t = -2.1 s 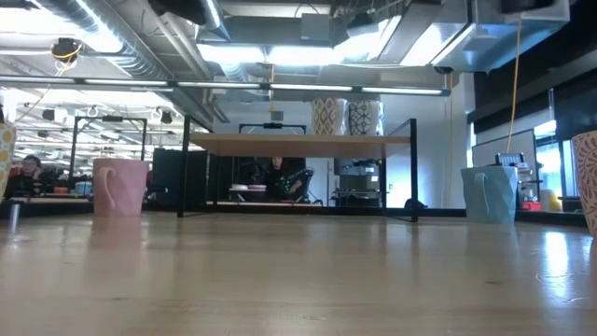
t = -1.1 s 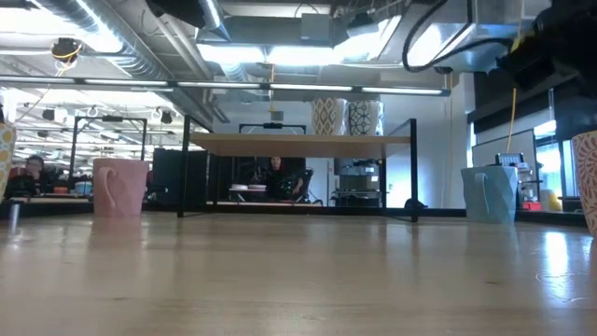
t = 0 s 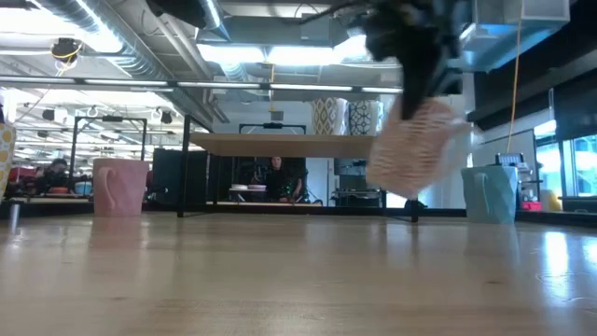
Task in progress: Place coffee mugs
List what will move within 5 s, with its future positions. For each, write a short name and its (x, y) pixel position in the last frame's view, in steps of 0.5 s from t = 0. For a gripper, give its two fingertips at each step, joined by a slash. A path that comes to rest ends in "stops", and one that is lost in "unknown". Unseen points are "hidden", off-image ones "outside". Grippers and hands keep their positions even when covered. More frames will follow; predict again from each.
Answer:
red floral patterned mug: (411, 147) (365, 181) (360, 182) (350, 183) (350, 183) (350, 183) (347, 183) (342, 182) (336, 182) (330, 182) (326, 183)
robot's left gripper: (206, 27)/(205, 19) (205, 22)/(203, 13) (206, 15)/(205, 4) (208, 12)/(207, 2) (209, 12)/(207, 2) (211, 12)/(210, 2) (264, 35)/(266, 25) (292, 145)/(300, 139) (293, 165)/(306, 164) (276, 136)/(286, 135) (288, 143)/(298, 138)
robot's right gripper: (402, 122)/(403, 123) (354, 158)/(354, 158) (345, 160)/(347, 161) (328, 139)/(337, 150) (348, 44)/(348, 64) (417, 59)/(417, 79) (420, 143)/(423, 151) (383, 170)/(386, 173) (379, 160)/(380, 170) (362, 145)/(361, 161) (359, 164)/(366, 169)

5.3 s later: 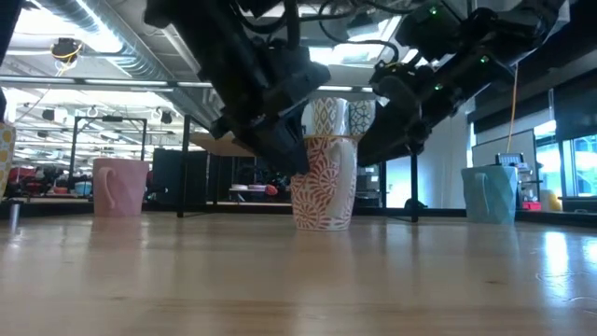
red floral patterned mug: (324, 183) (316, 184) (316, 184) (316, 184) (317, 184) (319, 184) (314, 181) (264, 119) (294, 59) (320, 7) (309, 43)
robot's left gripper: (295, 174)/(306, 173) (267, 163)/(277, 163) (291, 102)/(307, 88) (293, 127)/(319, 111) (294, 155)/(324, 149) (299, 171)/(324, 167) (309, 173)/(317, 172) (332, 97)/(334, 96) (357, 32)/(359, 31) outside (328, 14)/(328, 13)
robot's right gripper: (350, 159)/(357, 165) (350, 164)/(354, 173) (366, 159)/(367, 168) (374, 162)/(373, 172) (379, 167)/(377, 176) (384, 171)/(381, 180) (384, 172)/(382, 180) (394, 100)/(389, 114) (418, 32)/(412, 51) (424, 27)/(416, 47) (415, 39)/(412, 56)

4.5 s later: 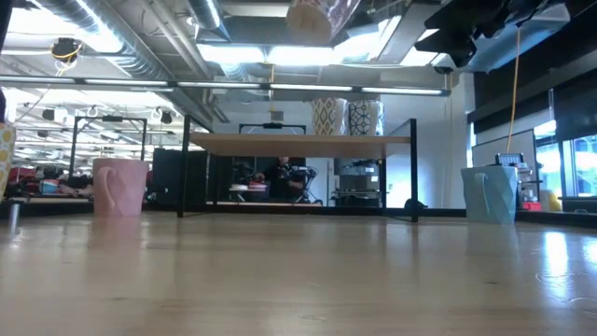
red floral patterned mug: (320, 7) (309, 43) (298, 80) (289, 107) (294, 116) stops
robot's left gripper: outside (328, 14)/(328, 13) (305, 54)/(306, 53) (308, 82)/(308, 81) (312, 95)/(312, 95) (313, 101)/(313, 100) (313, 104)/(313, 102) (312, 104)/(312, 102) (310, 111)/(310, 107) (305, 107)/(306, 102) (288, 104)/(291, 99)
robot's right gripper: (424, 27)/(416, 47) (415, 39)/(412, 56) (410, 47)/(413, 63) stops

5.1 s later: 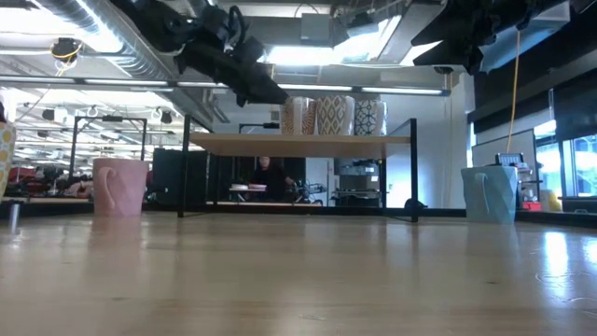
yellow dotted mug: (4, 162) (4, 162) (4, 162) (4, 162) (4, 162) (7, 172) (56, 154) (145, 175) (171, 177) (181, 178) (181, 178)
robot's left gripper: (286, 101)/(288, 97) (282, 54)/(284, 46) (211, 67)/(216, 54) (47, 70)/(60, 62) outside outside (82, 127)/(84, 127) (167, 153)/(169, 152) (201, 159)/(206, 158) (203, 130)/(214, 125) (194, 47)/(196, 38)
robot's right gripper: (410, 45)/(413, 62) (410, 45)/(413, 62) (412, 47)/(413, 64) (422, 66)/(422, 81) (426, 74)/(426, 87) (430, 79)/(429, 91) stops

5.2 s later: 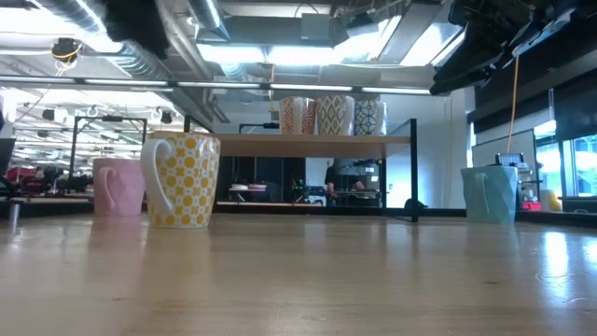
yellow dotted mug: (181, 178) (181, 178) (181, 178) (181, 178) (181, 178) (183, 178) (180, 178) (210, 141) (269, 74) (296, 42) (268, 71)
robot's left gripper: (167, 58)/(168, 48) (108, 109)/(100, 97) (122, 159)/(112, 153) (139, 162)/(131, 157) (142, 167)/(133, 164) (157, 165)/(148, 161) (172, 160)/(165, 156) (192, 120)/(191, 119) (299, 26)/(300, 24) (316, 6)/(316, 4) (272, 41)/(272, 40)
robot's right gripper: (432, 81)/(430, 92) (432, 83)/(430, 93) (429, 97)/(428, 106) (428, 103)/(427, 111) (429, 104)/(427, 112) (429, 104)/(427, 112) (429, 104)/(428, 112) (430, 102)/(429, 112) (428, 100)/(426, 109) (422, 94)/(420, 103) (418, 95)/(420, 103)

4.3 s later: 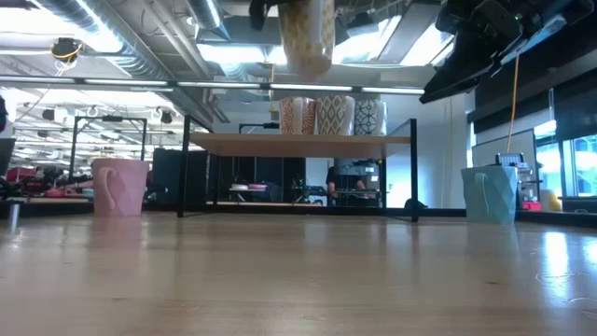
yellow dotted mug: (307, 31) (279, 60) (251, 89) (252, 112) (255, 116) stops
robot's left gripper: outside (284, 22)/(285, 21) (258, 66)/(258, 65) (257, 99)/(257, 99) (259, 106)/(259, 105) (259, 112)/(259, 109) (258, 112)/(259, 109) (256, 109)/(257, 106) (248, 110)/(249, 106) (252, 57)/(253, 50) (320, 65)/(325, 58)
robot's right gripper: (423, 92)/(420, 101) (420, 93)/(420, 102) (416, 96)/(421, 104) (417, 97)/(422, 105) (417, 97)/(423, 106) (417, 97)/(423, 106) (417, 98)/(423, 106) (417, 98)/(423, 106) (418, 98)/(423, 106) (417, 98)/(422, 105) (414, 80)/(416, 84)

